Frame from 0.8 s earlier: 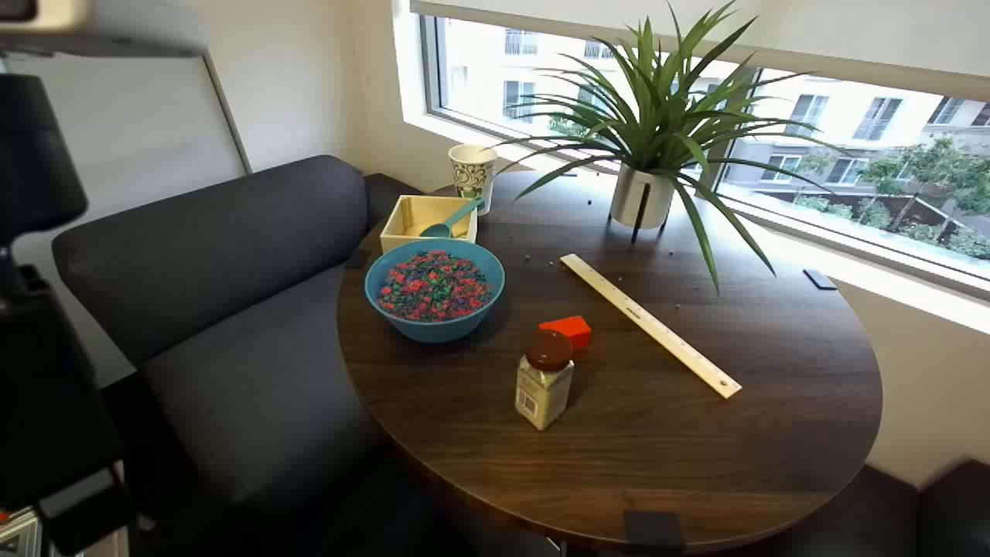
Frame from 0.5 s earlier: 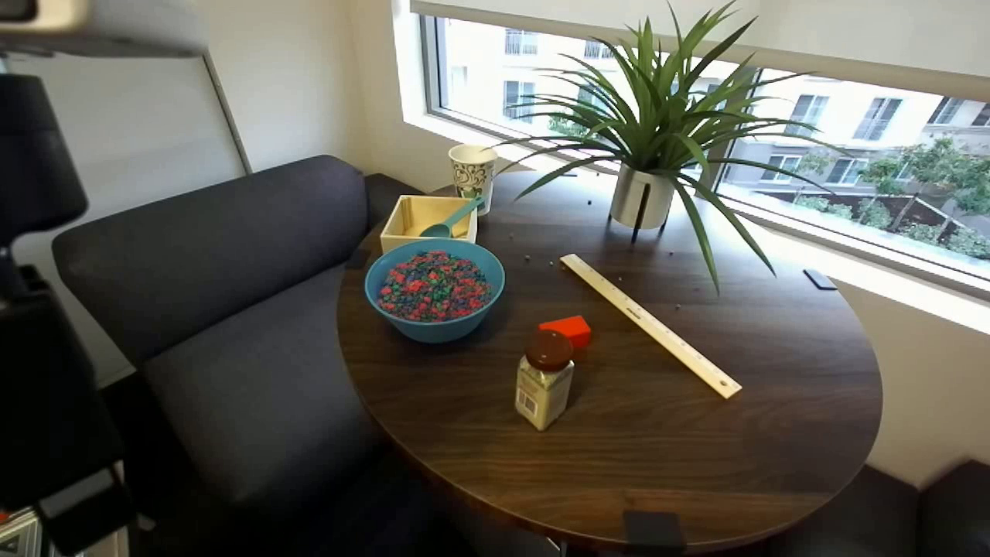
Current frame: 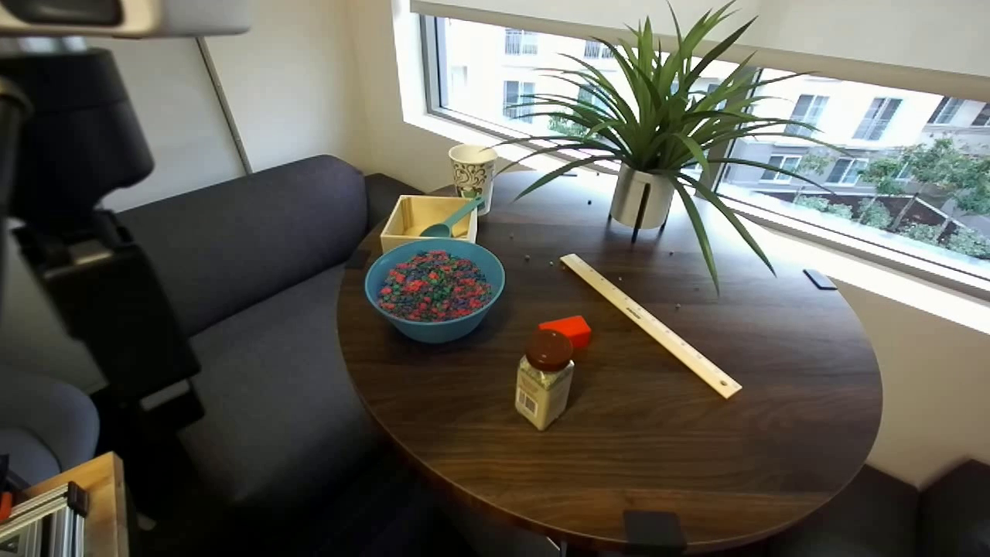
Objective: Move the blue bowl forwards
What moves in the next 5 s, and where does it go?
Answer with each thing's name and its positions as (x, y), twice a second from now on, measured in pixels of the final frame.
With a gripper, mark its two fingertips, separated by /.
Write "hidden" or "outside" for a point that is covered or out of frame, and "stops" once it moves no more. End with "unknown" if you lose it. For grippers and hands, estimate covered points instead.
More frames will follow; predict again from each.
blue bowl of colorful bits: (435, 289) (435, 289) (435, 289) (435, 289) (435, 289) (435, 289) (434, 289) (432, 287) (461, 275) (519, 269) (550, 264)
gripper: (180, 433)/(130, 356) (371, 344)/(335, 276) (395, 334)/(358, 270) (357, 347)/(357, 280) (369, 345)/(377, 277) (396, 346)/(396, 295) (410, 335)/(409, 322) (423, 334)/(423, 327) (440, 313)/(442, 307) (494, 302)/(497, 297) (538, 293)/(540, 288)

